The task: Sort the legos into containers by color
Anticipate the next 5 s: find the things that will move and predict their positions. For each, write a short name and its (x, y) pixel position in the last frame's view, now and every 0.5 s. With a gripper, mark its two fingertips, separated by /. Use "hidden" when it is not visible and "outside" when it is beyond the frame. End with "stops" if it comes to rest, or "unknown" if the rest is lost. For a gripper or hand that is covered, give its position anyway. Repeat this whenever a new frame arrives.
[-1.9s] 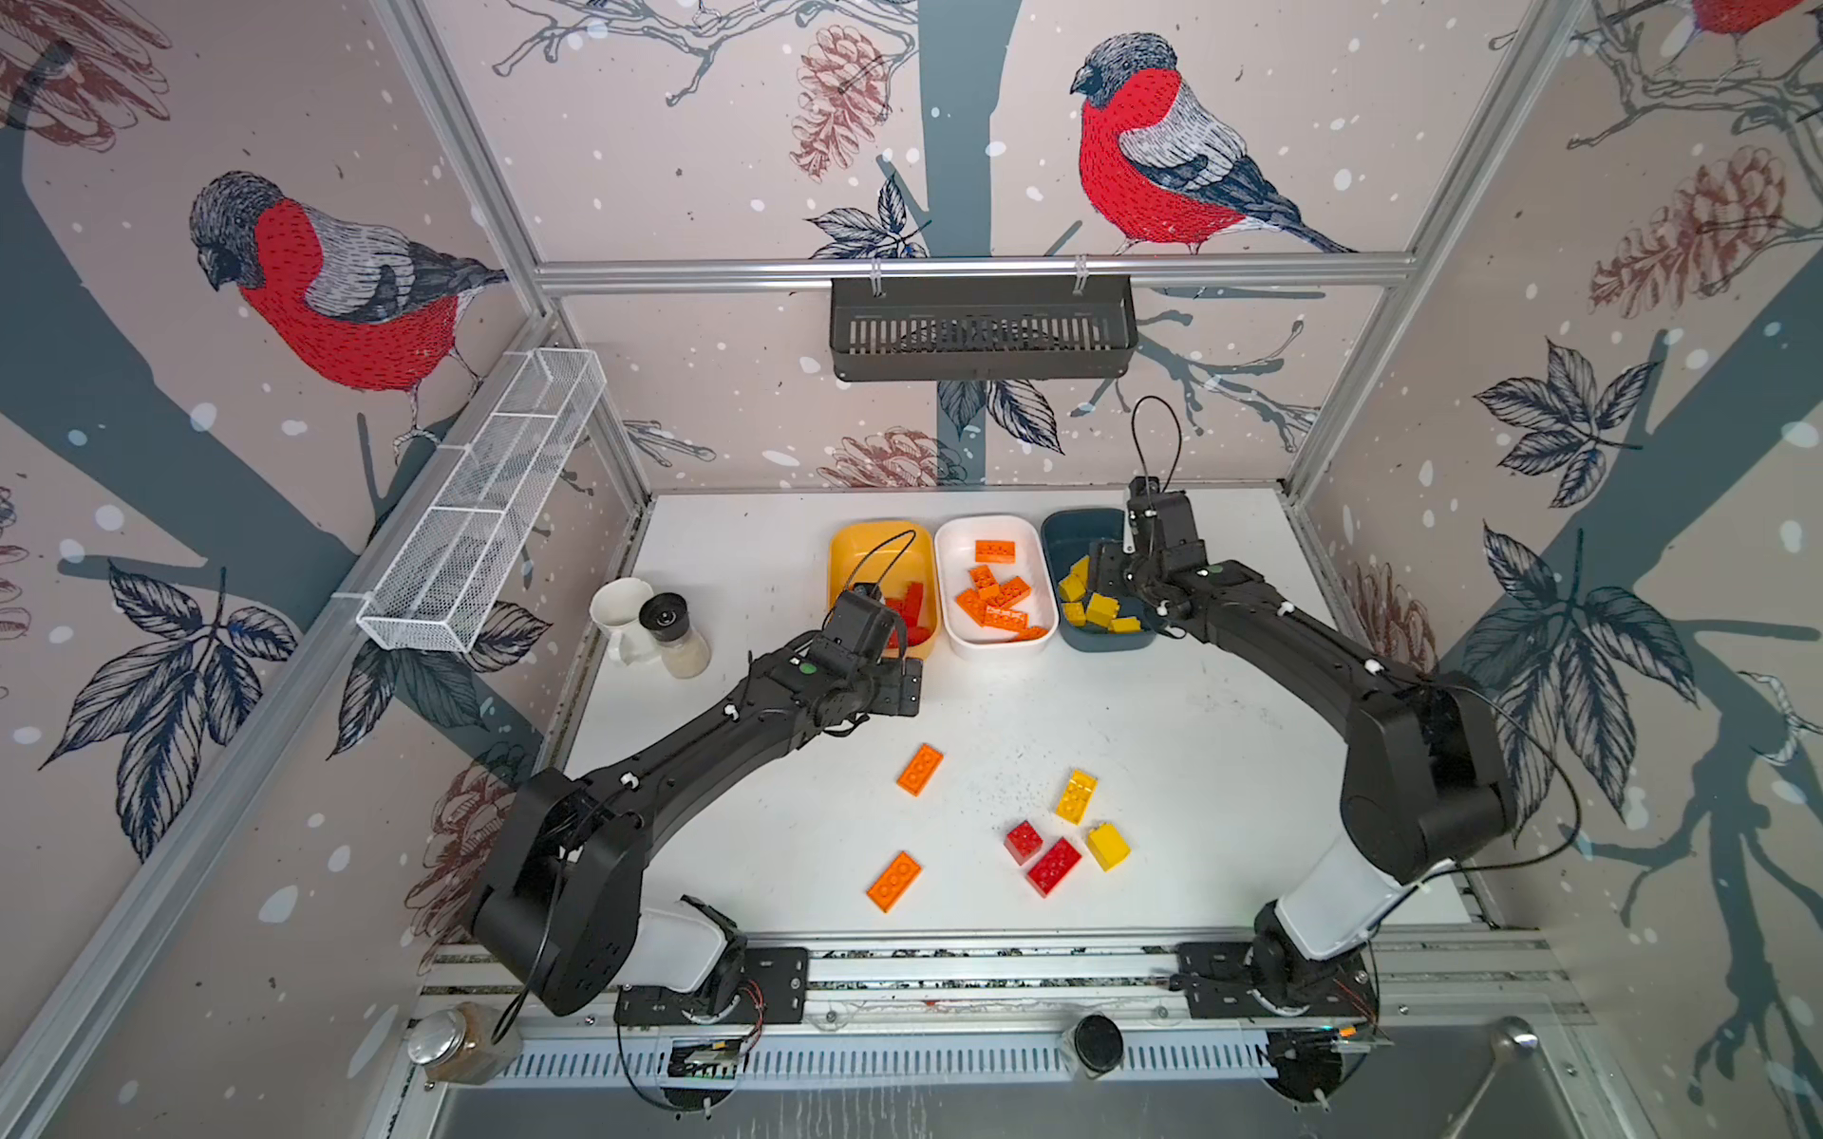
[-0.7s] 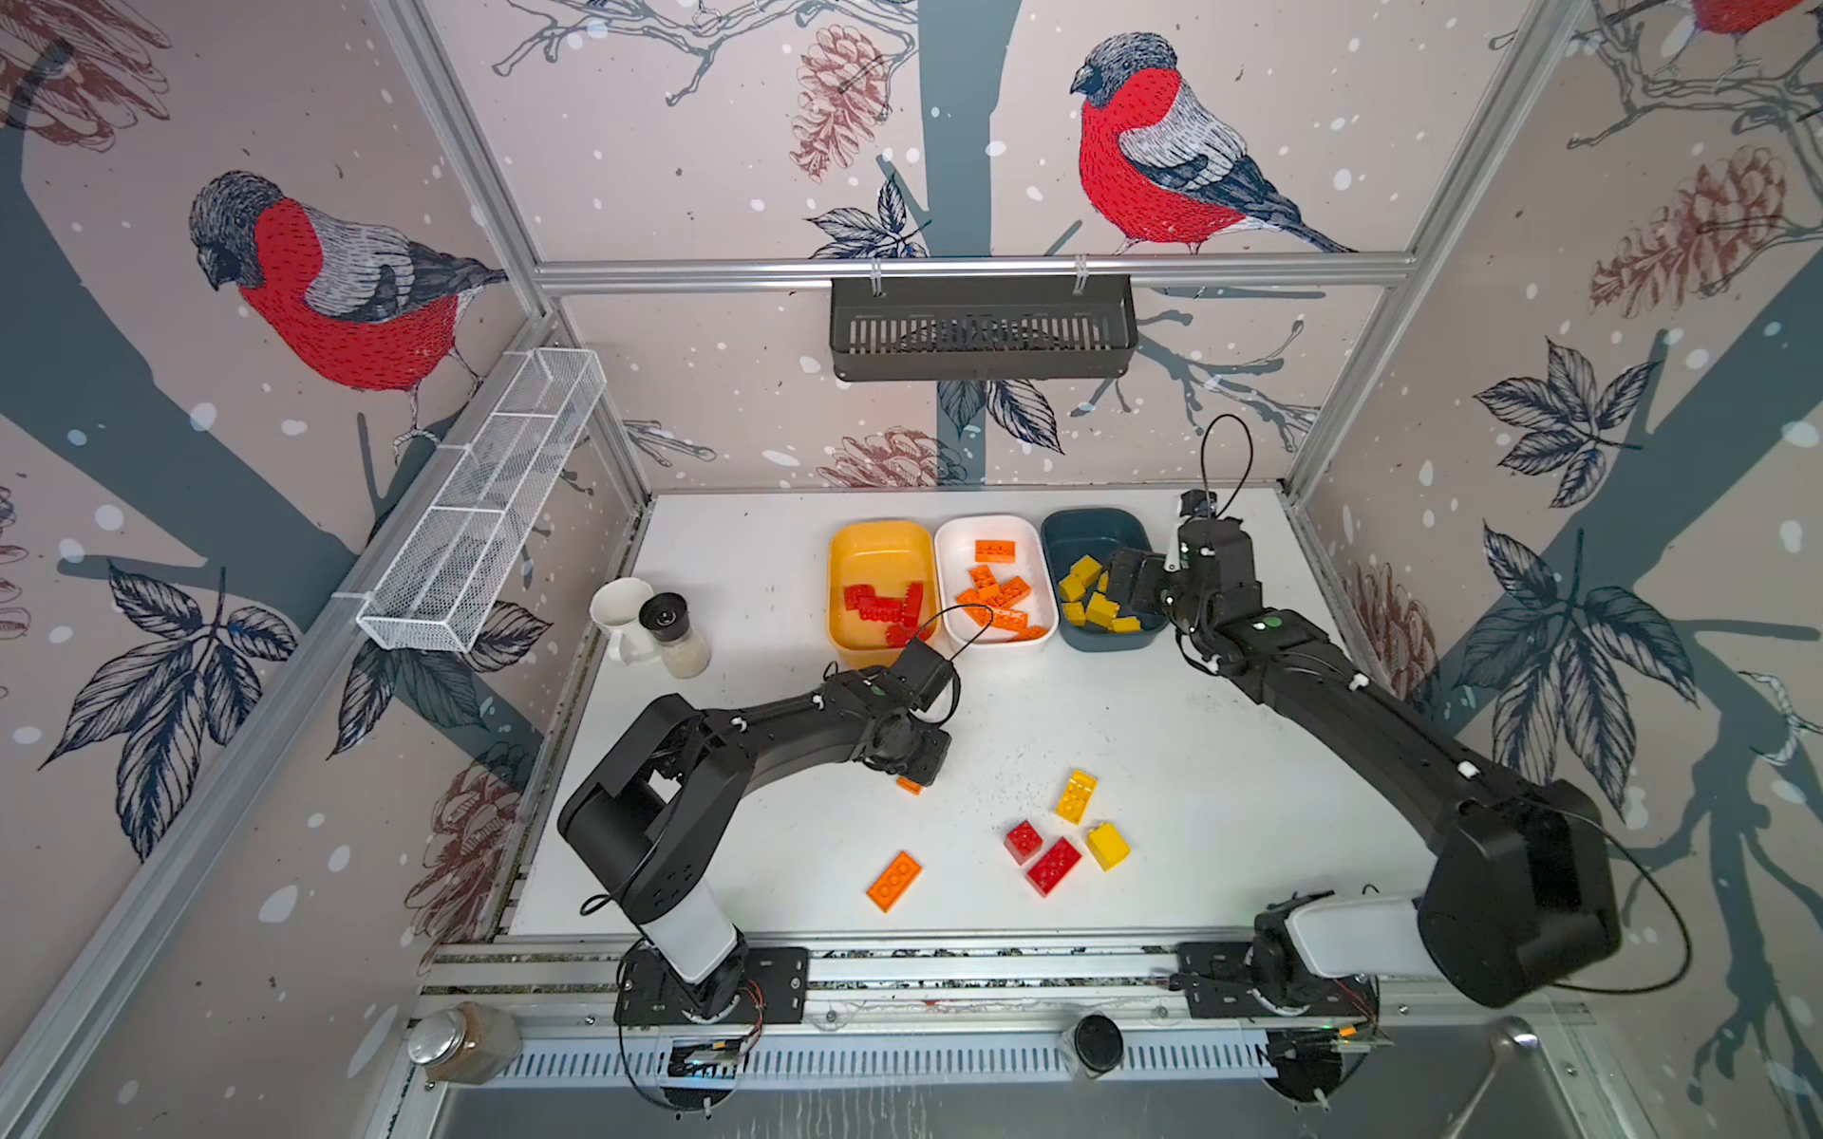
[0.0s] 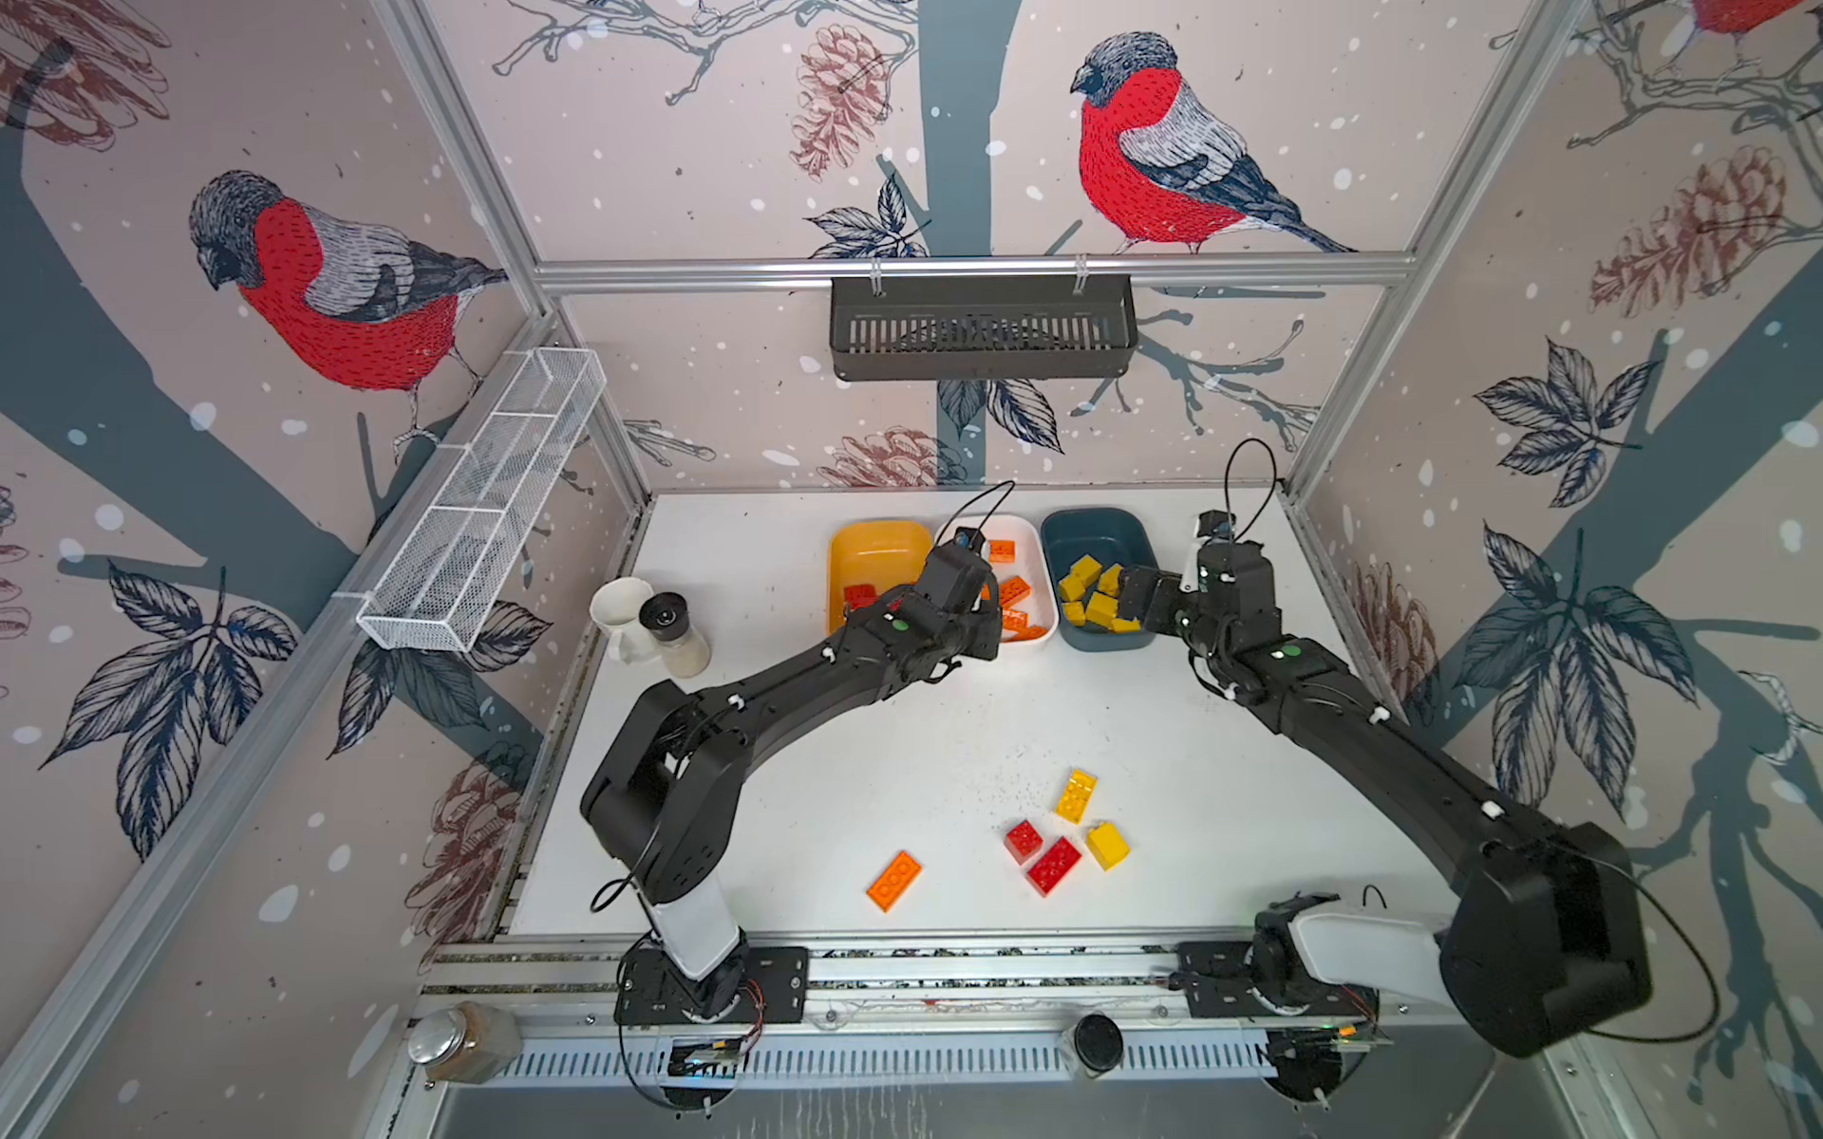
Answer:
left gripper: (977, 632)/(994, 652) (992, 592)/(1012, 607) (1006, 564)/(1017, 601) (1035, 739)/(1017, 786) (1035, 805)/(1014, 845) (1029, 828)/(1008, 861) (1012, 809)/(992, 837) (870, 650)/(890, 667) (884, 581)/(904, 594) (905, 591)/(925, 609) (975, 701)/(975, 733)
right gripper: (1128, 572)/(1120, 615) (1123, 582)/(1114, 625) (1098, 599)/(1089, 641) (1116, 606)/(1105, 646) (1131, 610)/(1118, 650) (1139, 612)/(1125, 653) (1139, 612)/(1125, 655) (1132, 613)/(1121, 656) (1106, 625)/(1098, 668) (1107, 635)/(1098, 681) (1134, 658)/(1126, 705)

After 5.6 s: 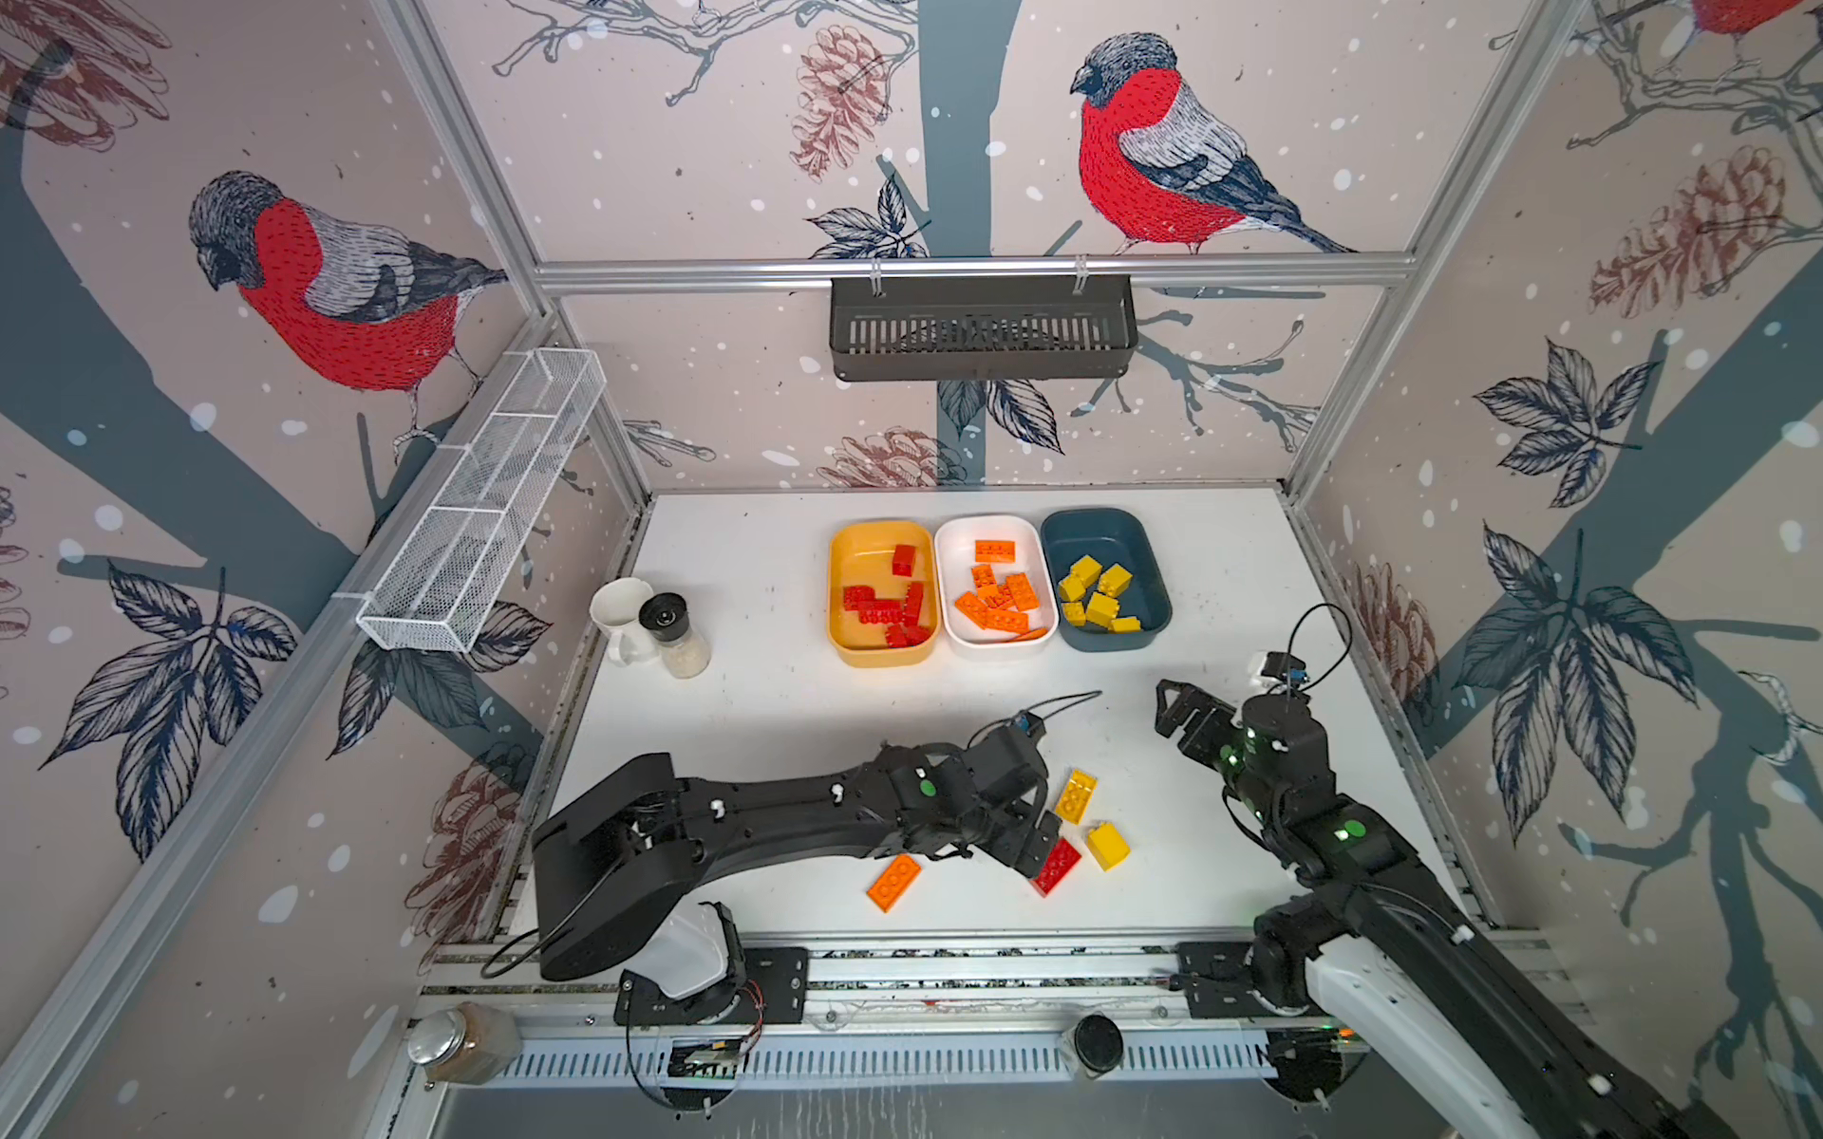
left gripper: (1054, 826)/(1031, 874) (1078, 875)/(1048, 916) (1056, 867)/(1032, 898) (994, 777)/(987, 799) (903, 636)/(924, 651) (881, 573)/(904, 585) (890, 555)/(909, 572) (909, 555)/(911, 594) (913, 558)/(916, 603) (938, 574)/(938, 619) (968, 609)/(957, 654)
right gripper: (1165, 683)/(1157, 732) (1168, 681)/(1159, 730) (1168, 683)/(1159, 731) (1138, 697)/(1132, 745) (1086, 719)/(1080, 767) (1052, 750)/(1046, 800) (1056, 769)/(1047, 810) (1049, 781)/(1041, 817) (1044, 769)/(1039, 800) (1054, 695)/(1052, 727) (1068, 612)/(1071, 644)

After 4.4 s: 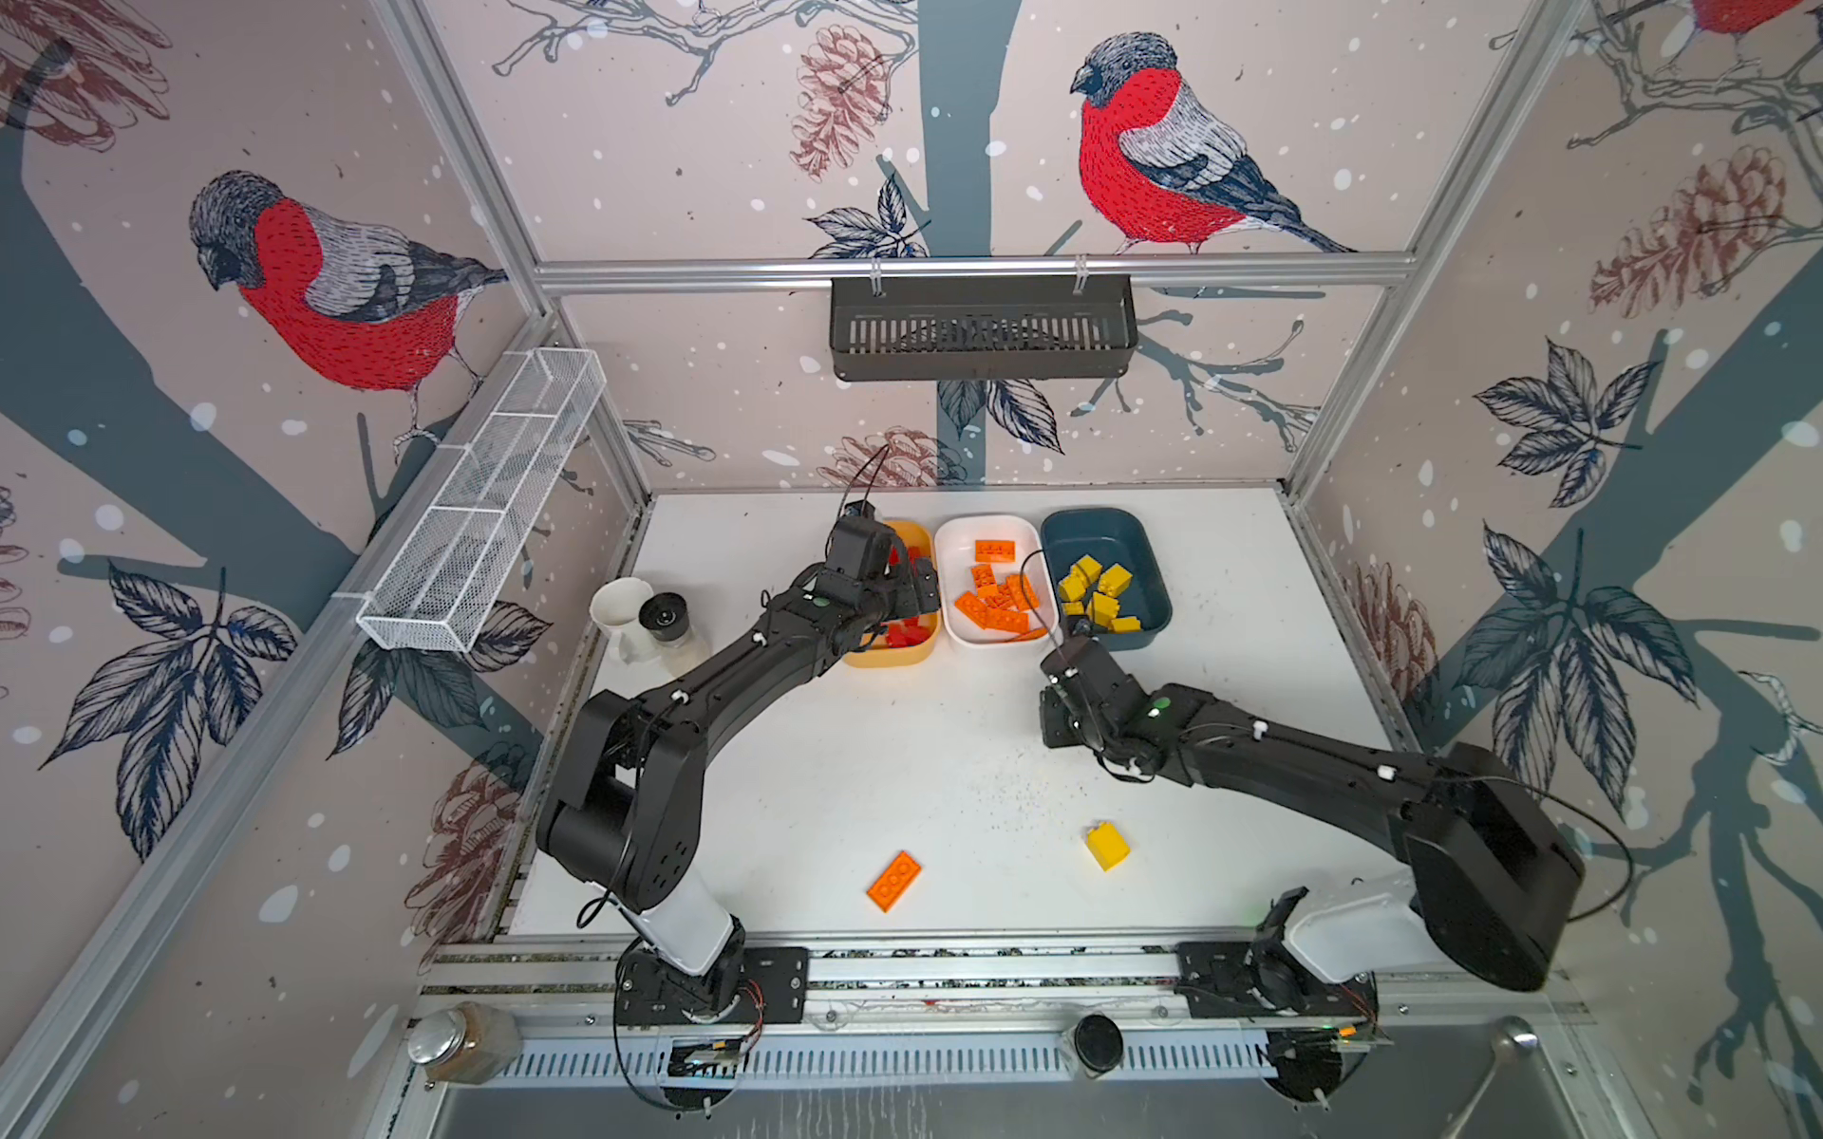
left gripper: (931, 567)/(934, 612) (962, 602)/(953, 647) (993, 638)/(972, 681) (1016, 667)/(988, 710) (1024, 713)/(991, 758) (1023, 712)/(991, 760) (1026, 708)/(996, 757) (1028, 707)/(999, 755) (1033, 693)/(1004, 741) (988, 666)/(978, 717) (953, 714)/(947, 766)
right gripper: (1051, 712)/(1048, 743) (1065, 629)/(1067, 660) (1080, 546)/(1086, 577) (1089, 542)/(1092, 582) (1096, 707)/(1100, 757) (1085, 826)/(1097, 874) (1087, 832)/(1101, 874) (1086, 834)/(1097, 867) (1108, 752)/(1115, 784) (1130, 636)/(1131, 667) (1103, 573)/(1106, 603)

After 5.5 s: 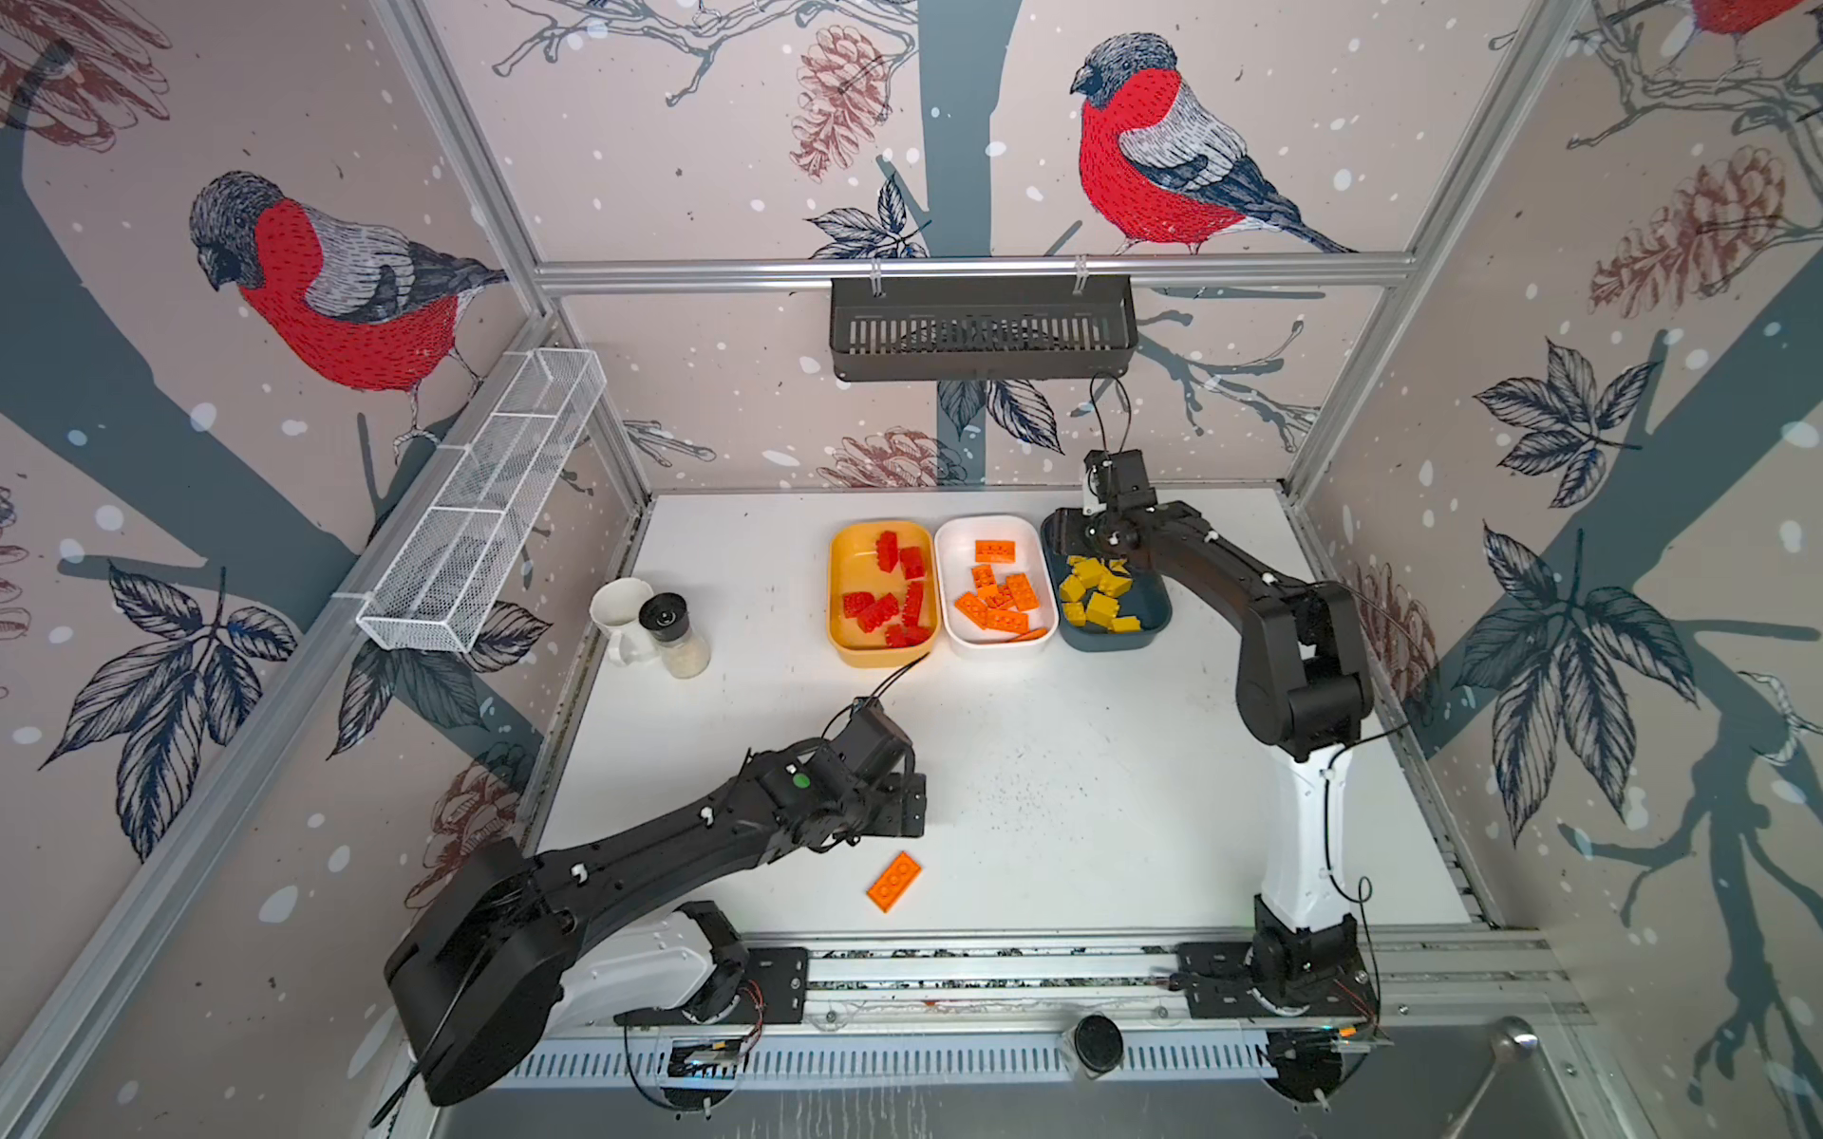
orange lego brick: (894, 880) (894, 880) hidden hidden hidden hidden hidden (963, 561) stops
left gripper: (923, 780)/(917, 834) (925, 839)/(915, 891) (924, 860)/(912, 890) (943, 772)/(944, 796) (963, 685)/(975, 703) (971, 589)/(991, 601) (963, 561)/(994, 572) (897, 592)/(931, 609) (674, 673)/(783, 650) (682, 655)/(773, 640) (687, 644)/(766, 635)
right gripper: (1065, 524)/(1071, 552) (1077, 531)/(1075, 568) (1099, 545)/(1096, 588) (1113, 552)/(1107, 596) (1126, 560)/(1118, 604) (1142, 569)/(1131, 615) (1168, 581)/(1157, 626) (1239, 615)/(1219, 655) (1231, 637)/(1225, 670) (1213, 632)/(1248, 652) (1204, 629)/(1263, 641)

